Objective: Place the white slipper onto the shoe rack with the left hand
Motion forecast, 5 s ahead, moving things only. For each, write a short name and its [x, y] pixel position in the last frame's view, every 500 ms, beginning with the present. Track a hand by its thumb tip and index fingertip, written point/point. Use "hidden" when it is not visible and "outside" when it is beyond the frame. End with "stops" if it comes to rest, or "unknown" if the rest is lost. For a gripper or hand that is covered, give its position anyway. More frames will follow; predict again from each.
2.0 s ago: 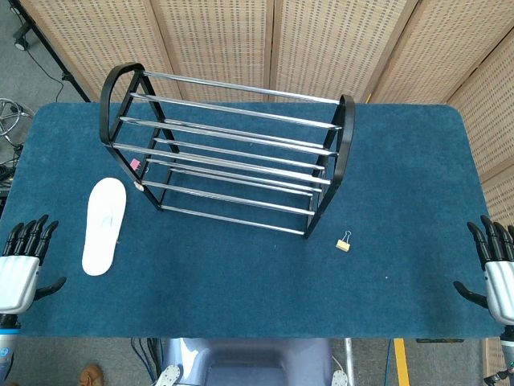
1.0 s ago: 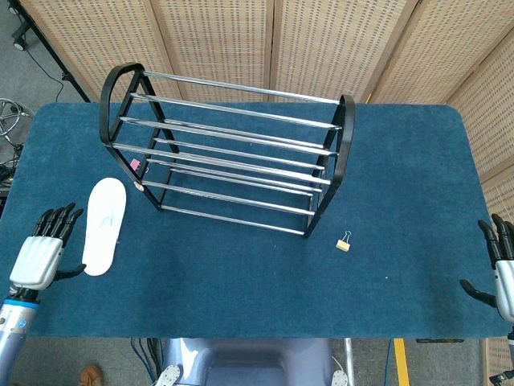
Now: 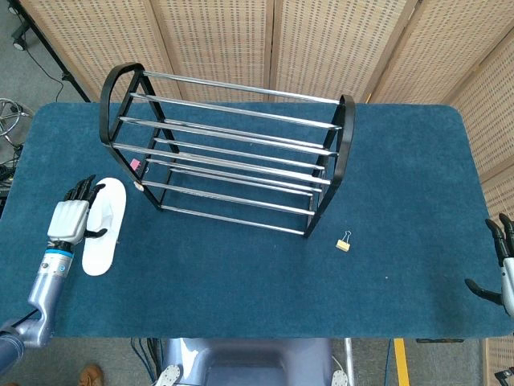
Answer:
white slipper: [104, 227] [104, 227] [104, 227] [114, 233] [142, 247] [176, 253] [192, 239] [198, 226] [196, 215] [196, 207] [198, 199]
left robot hand: [107, 230]/[105, 184] [110, 221]/[116, 183] [106, 216]/[109, 198] [111, 225]/[116, 215] [134, 242]/[142, 229] [167, 248]/[177, 237] [188, 232]/[196, 222] [198, 218]/[205, 209] [198, 205]/[204, 196] [199, 196]/[205, 188] [203, 187]/[208, 181]
right robot hand: [466, 280]/[486, 220] [468, 279]/[490, 219] [467, 280]/[488, 220] [466, 280]/[487, 220] [466, 280]/[488, 220] [469, 279]/[492, 219] [472, 278]/[496, 219] [475, 278]/[501, 218] stops

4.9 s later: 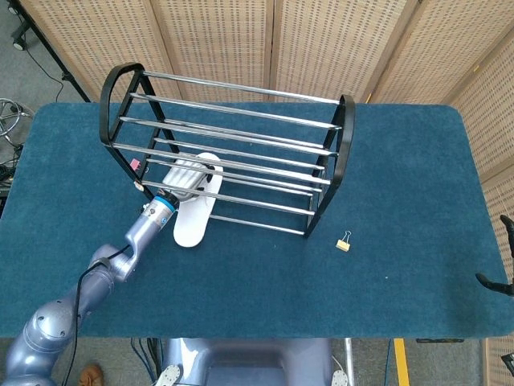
left robot hand: [203, 188]/[208, 182] [204, 184]/[209, 177] [200, 182]/[206, 174] [199, 183]/[206, 171] [200, 185]/[212, 167] [199, 190]/[213, 167] [200, 197]/[215, 172] [203, 202]/[218, 178] [209, 209]/[225, 183] [221, 222]/[239, 195] [229, 256]/[250, 236]
right robot hand: [476, 274]/[501, 216] [477, 274]/[502, 216] [476, 274]/[501, 216] [476, 274]/[501, 216] [477, 274]/[503, 216] [478, 275]/[504, 216] [478, 275]/[505, 216] [479, 275]/[507, 216] [482, 276]/[511, 216] stops

